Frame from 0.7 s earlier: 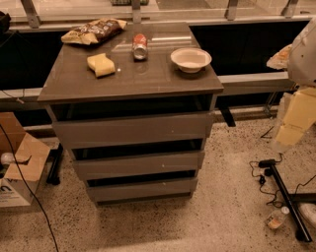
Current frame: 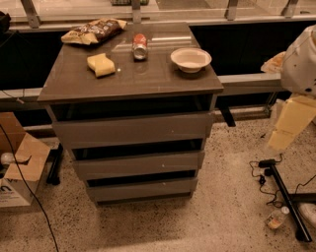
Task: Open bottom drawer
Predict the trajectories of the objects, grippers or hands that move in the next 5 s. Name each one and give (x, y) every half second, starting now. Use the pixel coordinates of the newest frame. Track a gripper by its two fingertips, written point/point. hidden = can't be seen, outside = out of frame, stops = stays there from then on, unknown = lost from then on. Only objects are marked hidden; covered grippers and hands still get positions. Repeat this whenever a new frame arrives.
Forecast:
robot gripper with yellow fingers: (262, 69)/(273, 151) (252, 81)/(259, 153) (241, 93)/(245, 156) (231, 101)/(236, 162) (219, 113)/(224, 171) (206, 126)/(213, 180) (199, 139)/(203, 188) (196, 152)/(199, 197) (197, 164)/(200, 207) (198, 172)/(199, 214) (193, 174)/(189, 214)

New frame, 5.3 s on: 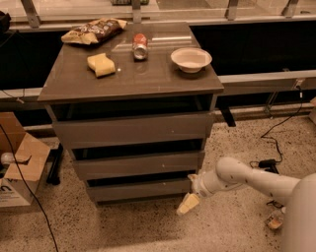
gray bottom drawer: (142, 188) (142, 188) (142, 188) (142, 188) (142, 189) (142, 190) (142, 192) (142, 194) (143, 196) (143, 196) (142, 200)
robot gripper with yellow fingers: (188, 176)/(179, 214) (183, 178)/(174, 213) (178, 178)/(169, 210) (173, 176)/(164, 205) (170, 177)/(162, 201) (169, 179)/(162, 198) (168, 181)/(162, 199) (168, 181)/(162, 204) (169, 182)/(162, 208) (172, 188)/(168, 218) (174, 196)/(172, 222)

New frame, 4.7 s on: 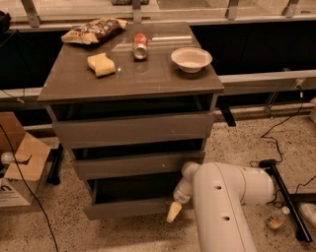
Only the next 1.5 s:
gray bottom drawer: (143, 196) (142, 202) (143, 208) (143, 211)
robot gripper with yellow fingers: (173, 190)/(169, 221) (175, 198)/(173, 223) (177, 206)/(174, 230) (178, 212)/(173, 237)

